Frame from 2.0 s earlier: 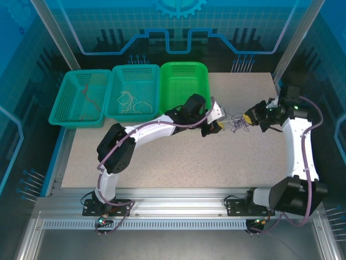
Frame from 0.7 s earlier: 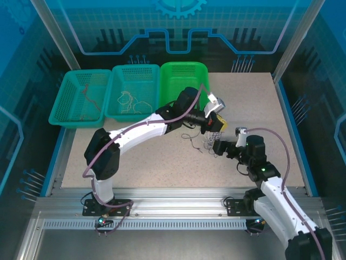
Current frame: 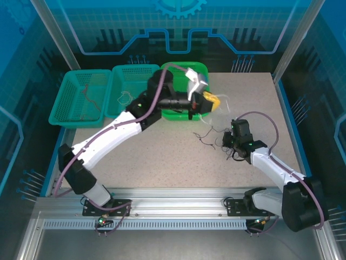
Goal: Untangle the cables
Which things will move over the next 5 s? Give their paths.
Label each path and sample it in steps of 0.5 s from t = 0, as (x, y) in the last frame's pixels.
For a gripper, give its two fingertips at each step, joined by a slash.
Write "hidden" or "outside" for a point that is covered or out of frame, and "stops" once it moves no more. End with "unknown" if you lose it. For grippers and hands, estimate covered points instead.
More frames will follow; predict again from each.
white cable: (217, 111) (168, 79) (143, 86) (141, 101) stops
dark purple cable: (215, 141) (217, 140) (218, 140) (219, 139) (215, 134) (213, 133) (212, 132) (213, 121) (214, 105) (196, 71) (181, 65)
dark purple cable: (228, 147) (231, 149) (233, 150) (232, 147) (226, 138) (219, 135) (218, 135) (234, 135) (257, 143) (262, 158) (257, 159)
dark purple cable: (230, 148) (232, 150) (235, 151) (233, 148) (227, 139) (221, 135) (220, 135) (236, 136) (258, 144) (263, 160) (260, 162)
robot's left gripper: (219, 102)/(219, 102) (177, 56)/(177, 56) (139, 56)/(140, 56) (134, 58)/(144, 57) (195, 104)/(202, 109) (198, 117)/(201, 128) (209, 120)/(211, 131) (207, 114)/(207, 115) (189, 78)/(189, 78) (173, 39)/(174, 39) (173, 22)/(173, 22)
robot's right gripper: (227, 137)/(229, 137) (231, 141)/(232, 141) (234, 140)/(234, 140) (227, 136)/(228, 136) (221, 132)/(222, 132) (210, 124)/(210, 124) (207, 123)/(207, 123) (223, 115)/(224, 114) (258, 135)/(260, 136) (260, 152)/(262, 154) (257, 147)/(260, 150)

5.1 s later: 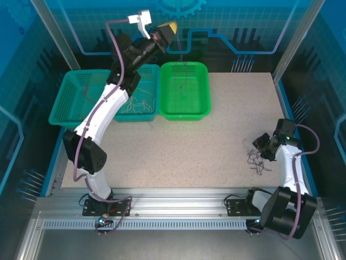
dark purple cable: (180, 67) (187, 57) (181, 86) (181, 97) stops
dark purple cable: (256, 159) (255, 158) (255, 158) (255, 158) (255, 157) (252, 154) (235, 139) (218, 123) (209, 115) (213, 119) (204, 120)
dark purple cable: (258, 162) (258, 161) (258, 161) (258, 161) (258, 161) (255, 156) (240, 135) (225, 115) (220, 109) (244, 126) (234, 135)
robot's left gripper: (174, 24)/(174, 24) (180, 25)/(180, 25) (184, 45)/(184, 45) (176, 56)/(185, 54) (180, 62)/(190, 65) (182, 75)/(191, 79) (186, 83)/(193, 88) (196, 114)/(200, 123) (199, 116)/(203, 125) (186, 113)/(186, 113) (177, 109)/(177, 109)
robot's right gripper: (256, 145)/(260, 150) (260, 123)/(268, 134) (258, 124)/(265, 135) (257, 126)/(264, 138) (253, 150)/(262, 163) (253, 157)/(256, 163) (247, 139)/(247, 140) (228, 116)/(229, 116) (218, 107)/(218, 107) (257, 114)/(257, 114) (259, 138)/(259, 139)

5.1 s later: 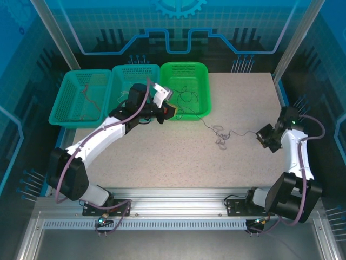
dark purple cable: (201, 120) (172, 118) (156, 131) (144, 137) (150, 138) (156, 140) (157, 140) (161, 138) (170, 137) (177, 142) (181, 146)
dark purple cable: (230, 136) (245, 125) (238, 139) (223, 146) (217, 147) (217, 147) (217, 147) (216, 142) (212, 137) (207, 139) (205, 140)
robot's left gripper: (176, 109)/(176, 110) (129, 109)/(129, 109) (99, 122)/(99, 121) (106, 125)/(106, 125) (109, 129)/(116, 126) (133, 123)/(142, 123) (134, 122)/(143, 123) (140, 121)/(155, 128) (172, 129)/(180, 148) (190, 130)/(198, 148) (196, 126)/(201, 139)
robot's right gripper: (259, 141)/(260, 141) (291, 142)/(291, 143) (303, 141)/(303, 141) (266, 147)/(266, 147) (241, 128)/(249, 134) (197, 144)/(206, 144) (198, 146)/(201, 146) (204, 141)/(204, 141) (208, 131)/(208, 131) stops

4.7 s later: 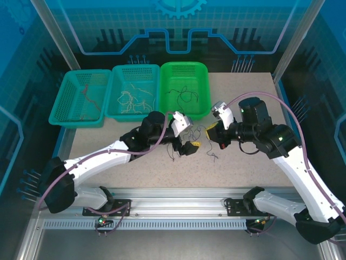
dark purple cable: (180, 144) (181, 147) (175, 143) (160, 118) (172, 86) (175, 92) (177, 99) stops
dark purple cable: (205, 140) (209, 139) (234, 134) (240, 135) (240, 134) (235, 124) (221, 84) (185, 66) (183, 83) (182, 99) (182, 100)
robot's left gripper: (192, 125)/(200, 143) (198, 130)/(198, 131) (174, 117)/(175, 118) (162, 70)/(163, 71) (163, 21)/(164, 21) (170, 46)/(180, 48) (157, 61)/(174, 66) (142, 92)/(162, 102) (130, 104)/(150, 117) (124, 131)/(144, 136) (109, 134)/(129, 135)
robot's right gripper: (206, 131)/(206, 131) (210, 127)/(210, 127) (245, 121)/(245, 121) (248, 122)/(248, 122) (243, 124)/(244, 124) (241, 113)/(241, 113) (224, 66)/(224, 66) (185, 45)/(185, 45) (173, 73)/(177, 73) (182, 88)/(191, 87) (221, 110)/(237, 111)

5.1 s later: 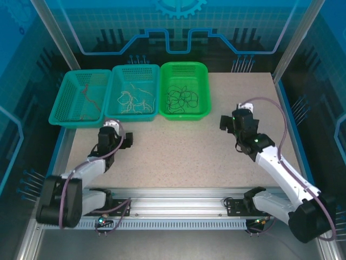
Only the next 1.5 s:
robot's left gripper: (109, 133)/(128, 134) (115, 123)/(132, 123) (114, 119)/(132, 120) (114, 119)/(132, 120)
robot's right gripper: (227, 118)/(248, 120) (237, 128)/(257, 131) (224, 125)/(242, 124) (222, 123)/(240, 120)

